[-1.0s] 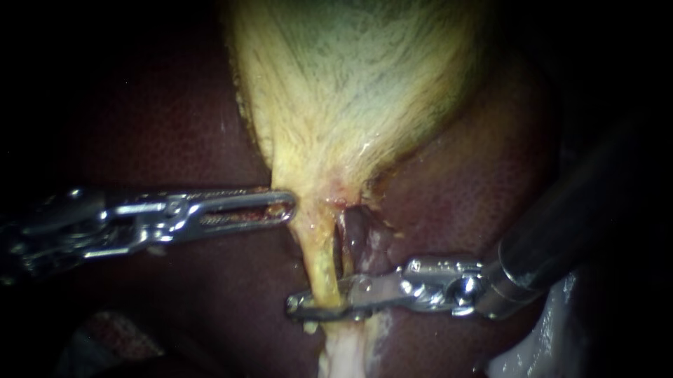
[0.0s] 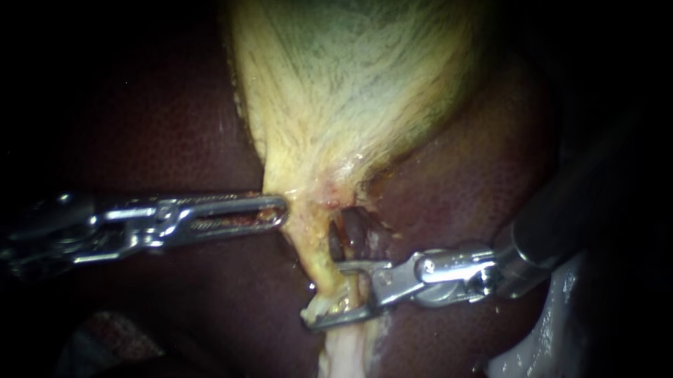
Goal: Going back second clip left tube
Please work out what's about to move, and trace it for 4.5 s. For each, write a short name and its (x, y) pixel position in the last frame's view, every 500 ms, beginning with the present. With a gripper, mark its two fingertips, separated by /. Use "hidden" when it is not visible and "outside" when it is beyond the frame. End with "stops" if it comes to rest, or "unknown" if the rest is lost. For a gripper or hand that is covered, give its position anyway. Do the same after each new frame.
white surgical clip: (327, 307) (311, 306) (296, 306) (303, 321) (312, 320) (314, 303) (321, 299) (317, 297) (320, 297) (323, 299)
yellowish gallbladder duct: (321, 268) (314, 267) (308, 266) (309, 271) (313, 271) (318, 266) (323, 266) (324, 267) (330, 268) (336, 270)
left gripper: (287, 208)/(285, 214) (291, 207)/(289, 216) (294, 207)/(293, 217) (294, 207)/(293, 216) (294, 206)/(292, 214) (295, 206)/(293, 213) (293, 206)/(291, 213) (291, 206)/(289, 213) (306, 208)/(304, 215) (328, 210)/(326, 217)
right gripper: (309, 277)/(308, 327) (291, 270)/(290, 324) (273, 264)/(271, 321) (272, 283)/(282, 344) (274, 294)/(288, 355) (280, 268)/(286, 328) (321, 253)/(321, 313) (377, 219)/(379, 281) (409, 207)/(413, 274) (410, 210)/(414, 277)

